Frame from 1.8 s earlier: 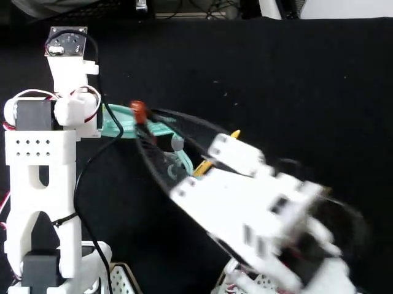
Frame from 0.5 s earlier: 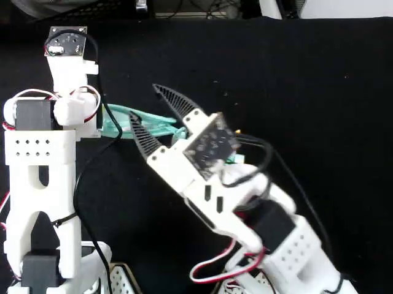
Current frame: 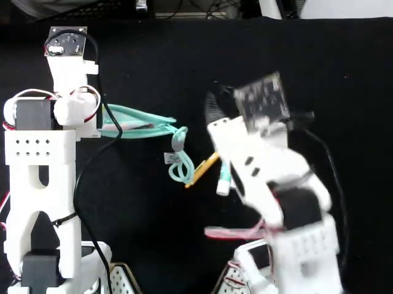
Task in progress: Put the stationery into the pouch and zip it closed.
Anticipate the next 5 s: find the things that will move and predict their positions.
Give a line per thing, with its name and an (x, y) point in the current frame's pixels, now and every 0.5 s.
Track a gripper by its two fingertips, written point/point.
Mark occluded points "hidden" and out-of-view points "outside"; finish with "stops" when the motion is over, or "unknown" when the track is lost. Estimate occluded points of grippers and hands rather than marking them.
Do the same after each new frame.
yellow pen: (212, 159) (212, 159) (211, 163) (209, 166) (208, 167) (210, 161) (213, 150) (212, 127) (173, 116) (147, 122) (138, 125)
right gripper: (209, 93)/(222, 87) (220, 125)/(239, 121) (215, 128)/(231, 125) (211, 130)/(222, 128) (207, 131)/(215, 129) (206, 125)/(215, 123) (208, 118)/(217, 116) (211, 103)/(221, 100) (173, 99)/(184, 90) (135, 117)/(142, 107) (168, 122)/(181, 114)

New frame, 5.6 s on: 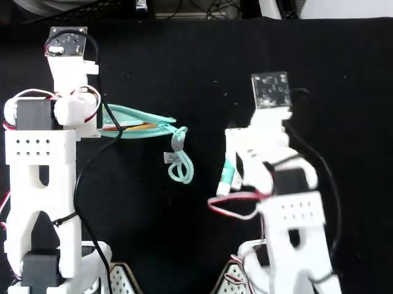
yellow pen: (133, 128) (133, 128) (133, 128) (128, 127) (126, 128) (125, 128) (124, 128) (121, 129) stops
green and white glue stick: (228, 175) (228, 175) (228, 175) (220, 175) (199, 163) (175, 149) (152, 135) (137, 131) (126, 127) stops
right gripper: (230, 124)/(251, 120) (223, 148)/(244, 145) (223, 159)/(240, 154) (213, 161)/(227, 157) (188, 154)/(203, 146) (159, 144)/(176, 130) (131, 135)/(149, 115) (120, 135)/(134, 114) (114, 133)/(129, 107) (180, 128)/(204, 109) (222, 152)/(244, 144)

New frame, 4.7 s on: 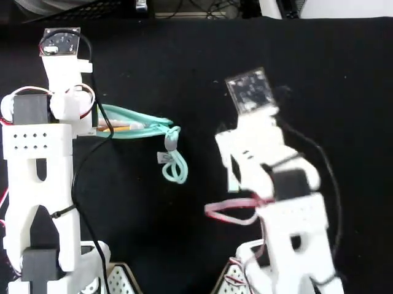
white eraser: (233, 175) (233, 175) hidden hidden (136, 120) (129, 121) (119, 121) (115, 118) (114, 116) stops
right gripper: (220, 127)/(244, 118) (223, 168)/(244, 162) (224, 159)/(242, 153) (225, 150)/(239, 145) (156, 127)/(169, 115) (113, 116)/(124, 101) (120, 116)/(140, 92) (153, 128)/(177, 102) (167, 135)/(189, 114) (165, 132)/(183, 116) (166, 130)/(180, 120)

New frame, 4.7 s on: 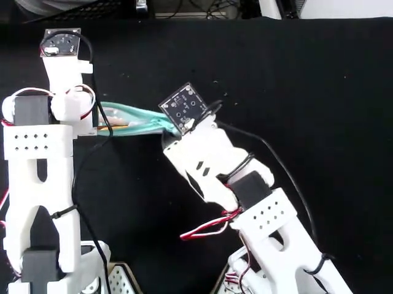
mesh pouch with teal trim: (135, 121) (134, 119) (133, 118) (134, 115) (139, 119) (144, 122) (154, 124) (162, 122) (166, 124) stops
red pen: (122, 123) (121, 119) (120, 116) (125, 121) (134, 129) (141, 131) (146, 131) (153, 127) stops
yellow pen: (120, 127) (119, 124) (119, 121) hidden hidden hidden (148, 134) (154, 130) stops
green and white glue stick: (128, 124) (128, 122) (128, 120) hidden (135, 115) (138, 114) (148, 116) hidden (164, 110) stops
left gripper: (97, 117)/(99, 112) (97, 112)/(99, 108) (96, 108)/(99, 104) (82, 93)/(103, 89) (37, 91)/(66, 80) (44, 108)/(73, 101) (91, 89)/(123, 87) (105, 86)/(140, 89) (110, 103)/(147, 108) (138, 139)/(174, 152) (157, 145)/(188, 165)
right gripper: (165, 130)/(181, 118) (167, 130)/(179, 121) (170, 130)/(177, 125) (173, 131)/(182, 125) (176, 131)/(187, 123) (175, 124)/(186, 116) (170, 119)/(179, 111) (173, 122)/(181, 114) (179, 125)/(188, 117) stops

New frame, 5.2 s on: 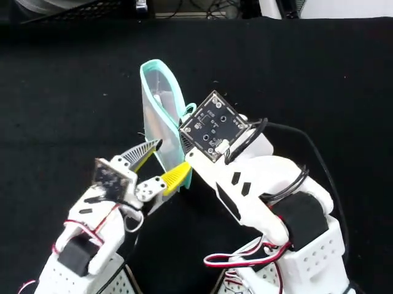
mesh pouch with teal trim: (166, 125) (174, 112) (160, 124) (159, 122) (158, 120) (159, 124) (161, 132) (161, 134) stops
red pen: (155, 127) (162, 115) (152, 126) hidden hidden hidden hidden hidden hidden hidden hidden
yellow pen: (156, 130) (161, 119) hidden hidden (153, 121) hidden hidden hidden hidden hidden hidden
green and white glue stick: (161, 111) (179, 104) (158, 110) hidden hidden hidden hidden hidden hidden hidden hidden
left gripper: (161, 140)/(190, 162) (128, 129)/(164, 139) (147, 148)/(184, 170) (144, 139)/(175, 155) (141, 130)/(167, 141) (141, 133)/(160, 140) (143, 144)/(155, 148) (144, 147)/(154, 151) stops
right gripper: (181, 123)/(189, 115) (181, 123)/(190, 115) (173, 129)/(181, 121) (172, 131)/(180, 124) (172, 133)/(179, 126) (167, 137)/(174, 129) (160, 141)/(168, 134) (162, 139)/(169, 131) (165, 135)/(173, 126) (168, 131)/(176, 122) (170, 123)/(177, 113)

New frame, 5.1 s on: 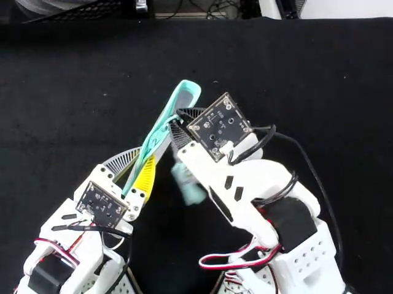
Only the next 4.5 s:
mesh pouch with teal trim: (161, 135) (161, 135) (163, 136) (164, 136) (155, 133) (122, 127) (86, 114) (103, 108) (142, 119) (163, 161)
yellow pen: hidden hidden hidden hidden hidden (145, 137) hidden hidden hidden (145, 156)
left gripper: (145, 147)/(154, 153) (147, 147)/(155, 153) (147, 148)/(156, 153) (147, 148)/(156, 153) (134, 141)/(144, 147) (104, 127)/(114, 131) (76, 89)/(84, 90) (116, 73)/(124, 74) (161, 98)/(185, 106) (158, 101)/(194, 114)
right gripper: (170, 121)/(177, 111) (186, 106)/(195, 97) (204, 87)/(213, 79) (211, 73)/(220, 68) (211, 113)/(235, 94) (224, 142)/(250, 124) (241, 158)/(253, 154) (241, 164)/(250, 161) (247, 164)/(256, 162) (248, 163)/(257, 162)

